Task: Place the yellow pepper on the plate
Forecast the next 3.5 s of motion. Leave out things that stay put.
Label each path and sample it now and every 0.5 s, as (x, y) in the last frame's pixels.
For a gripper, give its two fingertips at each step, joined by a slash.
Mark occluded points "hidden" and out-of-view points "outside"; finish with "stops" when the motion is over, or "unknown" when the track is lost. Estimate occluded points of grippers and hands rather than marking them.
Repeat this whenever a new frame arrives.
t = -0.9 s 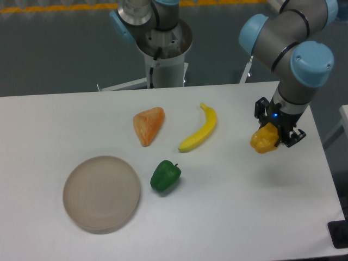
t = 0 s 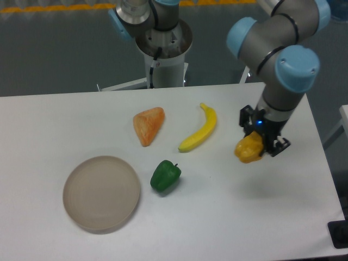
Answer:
yellow pepper: (250, 148) (188, 158) (129, 170) (100, 177) (100, 180) (100, 182) stops
gripper: (252, 149)/(251, 148) (205, 157)/(204, 156) (121, 164)/(120, 162) (104, 181)/(102, 177) (116, 187)/(100, 163) (142, 184)/(122, 161) (229, 173)/(204, 152) (270, 160)/(247, 137)

